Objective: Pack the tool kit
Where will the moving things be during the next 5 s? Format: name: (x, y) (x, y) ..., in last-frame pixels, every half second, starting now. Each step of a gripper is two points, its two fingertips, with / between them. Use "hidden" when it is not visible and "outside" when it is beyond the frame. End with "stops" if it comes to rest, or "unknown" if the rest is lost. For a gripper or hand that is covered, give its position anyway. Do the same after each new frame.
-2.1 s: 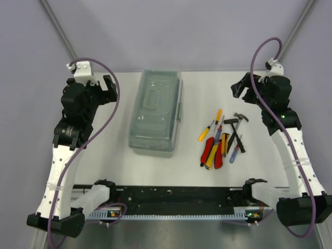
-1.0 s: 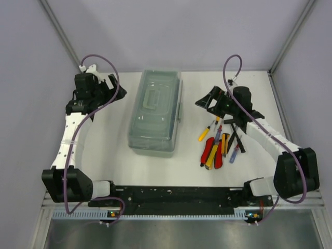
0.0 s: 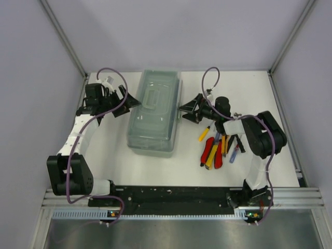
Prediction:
robot's left gripper: (130, 110)/(140, 103) (134, 111)/(143, 104) (134, 110)/(143, 103) (135, 109)/(144, 103) (135, 109)/(144, 102) (135, 108)/(144, 101) (134, 106)/(144, 100) (134, 106)/(144, 99) (135, 103)/(145, 98) stops
robot's right gripper: (178, 108)/(182, 116) (178, 109)/(179, 116) (177, 108)/(178, 115) (177, 109)/(178, 115) (177, 110)/(178, 114) (177, 109)/(178, 114) (177, 108)/(179, 112) (176, 106)/(178, 113) (175, 107)/(175, 111) (175, 106)/(176, 111) (175, 105)/(179, 110)

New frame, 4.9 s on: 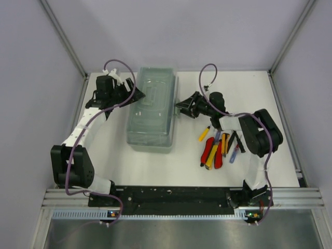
green toolbox with clear lid: (153, 109) (153, 110) (154, 110) (154, 111) (155, 112) (156, 111) stops
robot's left gripper: (135, 101)/(146, 96) (134, 101)/(145, 96) (135, 102)/(146, 95) (133, 103)/(146, 97) (126, 100)/(139, 94) (135, 102)/(142, 100) (140, 102)/(146, 100) (141, 101)/(145, 100) (140, 102)/(145, 100) (138, 96)/(146, 94) (146, 99)/(152, 97)
robot's right gripper: (175, 106)/(178, 110) (177, 105)/(179, 109) (182, 111)/(184, 120) (187, 105)/(190, 113) (173, 97)/(185, 100) (154, 97)/(161, 97) (148, 98)/(154, 99) (147, 95)/(153, 97) (147, 92)/(150, 96) stops

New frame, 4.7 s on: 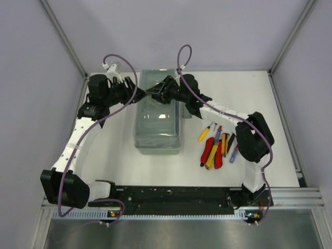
green toolbox with clear lid: (159, 111) (159, 111) (159, 111) (158, 111) (162, 107) (160, 105) (158, 105) (157, 105) (157, 102) (156, 101) (154, 101)
robot's left gripper: (141, 94)/(147, 93) (150, 100)/(156, 99) (152, 99)/(157, 98) (155, 95)/(155, 95) (151, 84)/(152, 84) (144, 86)/(144, 85) (142, 85)/(142, 85) (141, 85)/(142, 85) (127, 82)/(127, 82) (119, 90)/(120, 89) (113, 88)/(116, 86)
robot's right gripper: (146, 92)/(148, 95) (146, 93)/(148, 97) (157, 91)/(160, 95) (183, 93)/(191, 99) (188, 110)/(199, 115) (189, 114)/(198, 118) (184, 117)/(195, 120) (182, 124)/(187, 125) (192, 118)/(195, 119) (193, 116)/(196, 117) (194, 115)/(197, 117)

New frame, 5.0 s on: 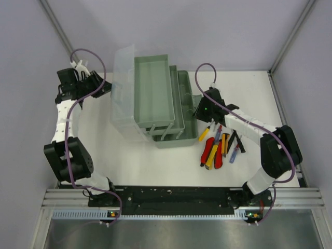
green toolbox with clear lid: (154, 101) (151, 102) (151, 103) (151, 105) stops
blue screwdriver with red collar: (236, 150) (236, 150) (236, 150) (236, 150) (236, 150) (236, 150) (236, 150) (236, 150) (236, 150) (246, 150) (257, 149)
red and black utility knife: (207, 151) (207, 151) (207, 151) (207, 151) (207, 151) (207, 151) (207, 151) (207, 151) (200, 149) stops
robot's left gripper: (113, 88)/(116, 86) (109, 97)/(113, 94) (104, 109)/(107, 106) (98, 115)/(101, 113) (96, 116)/(98, 114) (80, 105)/(92, 93) (79, 83)/(94, 72) (89, 81)/(103, 72) stops
robot's right gripper: (194, 115)/(197, 117) (194, 115)/(197, 116) (194, 117)/(197, 118) (194, 117)/(197, 118) (193, 117)/(196, 118) (198, 103)/(205, 106) (230, 118)/(245, 125) (231, 131)/(239, 133) (235, 130)/(237, 131) (235, 127)/(237, 127) (235, 129)/(239, 130)

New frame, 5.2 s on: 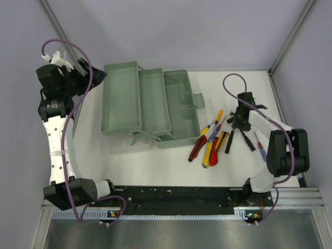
black mallet: (242, 132) (242, 132) (242, 132) (242, 132) (240, 132) (237, 131) (208, 100) (176, 109) (168, 118) stops
robot's left gripper: (92, 82)/(105, 73) (94, 83)/(107, 74) (95, 83)/(108, 74) (96, 82)/(108, 73) (96, 82)/(108, 73) (96, 82)/(108, 73) (96, 82)/(108, 73) (100, 85)/(111, 76) (102, 86)/(113, 77) stops
robot's right gripper: (237, 128)/(242, 129) (270, 128)/(273, 132) (267, 132)/(271, 136) (242, 128)/(253, 134) (236, 132)/(243, 133) (237, 132)/(237, 132) (208, 99)/(209, 99) (173, 109)/(174, 109) (167, 114)/(168, 115) (164, 117)/(169, 118) (178, 101)/(180, 101)

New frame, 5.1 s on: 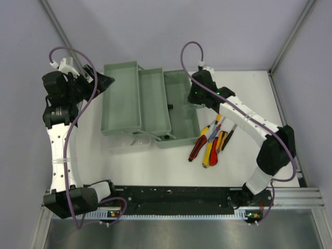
steel claw hammer with black grip: (232, 130) (232, 130) (232, 130) (232, 127) (226, 112) (197, 102) (179, 107) stops
robot's left gripper: (102, 87)/(113, 79) (102, 87)/(113, 79) (103, 88)/(114, 79) (103, 88)/(114, 79) (103, 88)/(114, 79) (103, 88)/(114, 79) (103, 88)/(114, 79) (103, 88)/(114, 79) (99, 83)/(111, 74) (103, 82)/(114, 73) (110, 83)/(120, 75)
robot's right gripper: (190, 97)/(191, 98) (228, 124)/(235, 127) (232, 131)/(237, 134) (234, 131)/(234, 131) (231, 109)/(231, 109) (192, 101)/(192, 101) (178, 107)/(179, 107) (176, 107)/(179, 107) (177, 96)/(183, 96) (218, 122)/(230, 126) (218, 136)/(227, 139)

